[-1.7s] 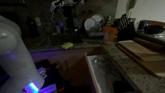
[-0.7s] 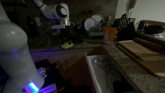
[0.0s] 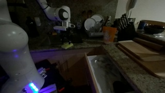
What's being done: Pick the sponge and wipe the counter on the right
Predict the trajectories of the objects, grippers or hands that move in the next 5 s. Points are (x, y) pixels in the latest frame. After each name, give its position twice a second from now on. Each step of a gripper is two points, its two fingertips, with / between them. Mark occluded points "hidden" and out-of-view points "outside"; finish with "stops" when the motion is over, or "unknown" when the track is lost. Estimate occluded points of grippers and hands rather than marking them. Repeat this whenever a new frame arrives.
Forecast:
yellow sponge: (67, 45) (67, 45) (67, 45) (68, 45) (72, 44) (82, 39) (94, 35) (101, 34) (111, 40) (125, 48) (125, 53)
gripper: (69, 44)/(63, 43) (70, 43)/(64, 40) (69, 47)/(63, 45) (68, 47)/(64, 46) (71, 46)/(70, 45) (81, 41)/(80, 40) (91, 37)/(90, 36) (99, 37)/(99, 36) (109, 33)/(110, 32) (119, 49)/(120, 48) (119, 51)/(120, 50)

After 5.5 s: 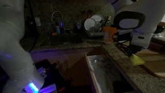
yellow sponge: (135, 59) (133, 61) (130, 65) (141, 74) (144, 76) (129, 65) (114, 56) (105, 48) (111, 47) (120, 51) (125, 58)
gripper: (130, 57)/(132, 56) (128, 58)/(130, 58) (125, 62)/(127, 61) (139, 75)/(141, 74) (136, 75)/(138, 73) (125, 66)/(126, 65) (110, 56)/(111, 55) (100, 49)/(100, 48) (109, 48)/(109, 46) (116, 51)/(116, 50) (120, 57)/(120, 56)

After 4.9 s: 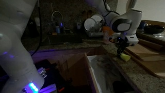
yellow sponge: (123, 57) (134, 66) (154, 87) (147, 76) (136, 66) (126, 59) (116, 53) (117, 54) (125, 62) (145, 80) (155, 87)
gripper: (119, 56)/(120, 55) (128, 64)/(130, 63) (146, 82)/(150, 82) (139, 71)/(142, 71) (131, 65)/(133, 64) (116, 54)/(118, 54) (110, 51)/(111, 50) (112, 53)/(113, 52) (118, 59)/(120, 58) (140, 78)/(143, 78) (152, 88)/(156, 88)

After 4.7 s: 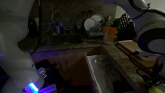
yellow sponge: (156, 92) (154, 83) (143, 74) (130, 63) (122, 57) (118, 54) (124, 51) (124, 50) (102, 54) (88, 52) (83, 50)
gripper: (148, 88)/(151, 87) (150, 80)/(153, 80) (136, 70)/(138, 70) (124, 60)/(126, 60) (116, 55)/(117, 54) (114, 54)/(115, 53) (119, 53)/(120, 51) (120, 50)/(121, 49) (99, 56)/(100, 55) (85, 54)/(85, 53) (80, 51)/(80, 51)

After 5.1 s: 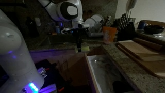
yellow sponge: (82, 49) (72, 49) (62, 49) (64, 46) (65, 45) (65, 45) (65, 45) (65, 44) (66, 45) (67, 45) (68, 45)
gripper: (80, 51)/(80, 50) (66, 50)/(66, 49) (60, 50)/(59, 50) (63, 48)/(62, 48) (64, 47)/(63, 47) (64, 46)/(63, 46) (64, 46)/(63, 45) (64, 46)/(63, 46) (64, 46)/(64, 46) (67, 47)/(65, 45) (67, 48)/(65, 44)

